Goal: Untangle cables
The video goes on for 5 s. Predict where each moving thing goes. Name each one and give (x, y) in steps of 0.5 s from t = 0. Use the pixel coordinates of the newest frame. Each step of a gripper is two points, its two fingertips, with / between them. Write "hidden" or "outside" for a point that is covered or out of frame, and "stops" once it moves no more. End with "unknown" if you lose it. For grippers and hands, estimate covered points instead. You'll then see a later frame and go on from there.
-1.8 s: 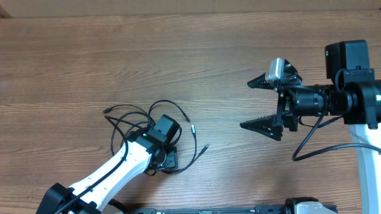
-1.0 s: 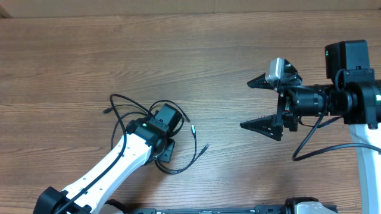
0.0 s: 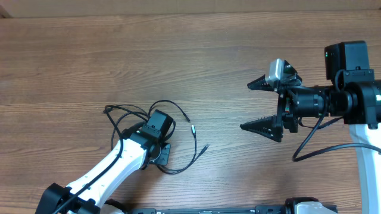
thick black cable: (156, 143) (154, 144) (159, 141) (172, 112) (180, 96) (175, 88) (179, 84) (180, 80) (180, 77) (174, 69) (158, 56)
thin black cable: (158, 134) (154, 135) (156, 134) (179, 114) (187, 103) (181, 99) (185, 98) (185, 98) (185, 98) (192, 94) (211, 83)
robot's left gripper: (152, 155)/(158, 156) (155, 158)/(156, 159) (162, 135)/(162, 135) (164, 91)/(164, 91) (172, 74)/(172, 74) (168, 55)/(168, 55) (167, 48)/(167, 48) (168, 42)/(168, 42) (168, 32)/(168, 33) (150, 26)/(150, 26) (95, 31)/(95, 31)
robot's right gripper: (243, 125)/(247, 88) (243, 125)/(247, 88) (243, 123)/(247, 85) (242, 118)/(246, 83) (231, 95)/(235, 73) (208, 111)/(206, 83) (200, 110)/(198, 82) (193, 98)/(190, 85) (185, 98)/(185, 98) (204, 87)/(204, 87) (235, 70)/(235, 70)

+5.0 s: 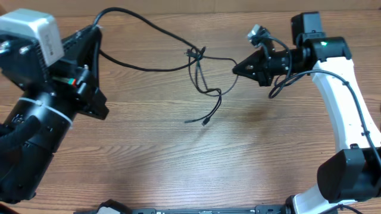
thick black cable: (158, 56) (149, 55) (148, 57) (125, 93) (104, 150) (101, 151) stops
thin black cable: (211, 83) (231, 71) (233, 71) (172, 101) (110, 136) stops
robot's left gripper: (95, 31)/(95, 31) (70, 27)/(70, 27) (61, 26)/(62, 26) (76, 33)/(77, 33) (144, 21)/(145, 21) (132, 75)/(133, 75) (130, 95)/(131, 95) (143, 130)/(143, 130) (141, 161)/(152, 155) (142, 174)/(154, 167) (147, 171)/(153, 167)
robot's right gripper: (235, 70)/(235, 70) (274, 61)/(274, 61) (297, 56)/(298, 55) (280, 54)/(288, 48) (220, 81)/(221, 68) (213, 89)/(216, 74) (213, 90)/(217, 75) stops

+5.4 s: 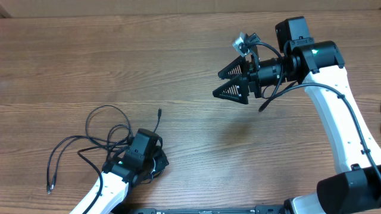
thick black cable: (102, 153) (102, 138) (119, 101) (130, 89) (143, 83) (161, 74) (167, 62) (205, 18) (223, 33) (221, 53) (218, 64)
thin black cable: (110, 137) (110, 136) (115, 130) (121, 126) (126, 124) (129, 122) stops
robot's left gripper: (161, 160)/(161, 160) (148, 101)/(149, 101) (165, 53)/(166, 53) (170, 8)/(171, 8) outside outside outside outside (178, 9)/(178, 9) (205, 21)/(205, 21) (212, 34)/(212, 34)
robot's right gripper: (215, 93)/(218, 76) (215, 93)/(219, 75) (209, 99)/(212, 78) (201, 100)/(202, 74) (177, 100)/(175, 72) (166, 79)/(165, 76) (193, 71)/(193, 71) (268, 49)/(269, 49) (285, 45)/(285, 45) (255, 46)/(255, 46) (212, 62)/(211, 57)

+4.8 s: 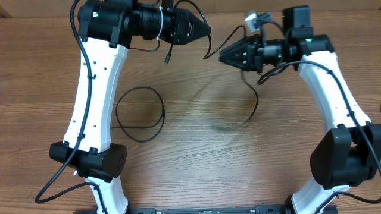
thick black cable: (220, 65) (215, 62) (211, 59) (211, 56) (223, 61) (234, 65) (291, 61) (346, 93) (375, 118) (372, 119) (370, 119)
robot's left gripper: (210, 31)/(210, 31) (215, 37)/(215, 37) (213, 38)/(213, 38) (213, 37)/(213, 37) (212, 33)/(213, 33) (201, 38)/(221, 37) (200, 48)/(218, 48) (199, 51)/(217, 51) (198, 55)/(216, 54) (202, 55)/(212, 57) (168, 68)/(177, 73)
robot's right gripper: (219, 59)/(218, 55) (208, 63)/(208, 57) (208, 59)/(208, 57) (209, 59)/(207, 52) (208, 56)/(208, 56) (233, 43)/(233, 43) (317, 30)/(317, 30) outside outside (357, 23)/(367, 16) (260, 32)/(266, 24)

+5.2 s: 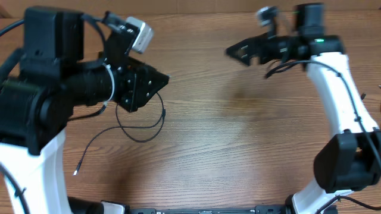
thin black cable: (131, 122) (131, 122) (131, 122) (131, 122) (131, 122) (131, 122) (131, 122) (131, 122) (130, 115) (133, 110) (135, 109)
robot's left gripper: (156, 74)/(166, 80) (126, 118)/(139, 120) (107, 151)/(140, 137) (108, 150)/(139, 135) (110, 150)/(141, 135) (115, 151)/(145, 136) (115, 151)/(145, 136) (115, 148)/(146, 133) (115, 149)/(146, 134) (116, 148)/(147, 135) (124, 147)/(154, 135)
robot's right gripper: (225, 54)/(240, 48) (181, 91)/(202, 76) (164, 114)/(178, 90) (156, 126)/(164, 99) (145, 140)/(150, 114) (154, 157)/(147, 131) (148, 149)/(140, 126) (143, 138)/(143, 138) (139, 113)/(139, 113) (167, 65)/(167, 65) (175, 72)/(184, 59)

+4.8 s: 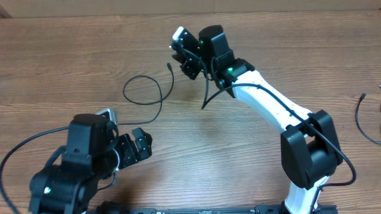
robot's left gripper: (119, 151)/(150, 138) (128, 146)/(157, 134) (130, 145)/(158, 134) (130, 146)/(158, 135) (130, 145)/(159, 134) (130, 147)/(159, 135) (130, 148)/(158, 136) (131, 149)/(159, 137) (132, 150)/(161, 139) stops
robot's right gripper: (175, 58)/(179, 53) (171, 83)/(179, 69) (174, 105)/(178, 89) (169, 106)/(168, 88) (157, 101)/(157, 88) (151, 104)/(152, 91) (151, 101)/(155, 90) (152, 106)/(158, 92) (157, 99)/(159, 95) (163, 84)/(163, 84) (175, 55)/(175, 54)

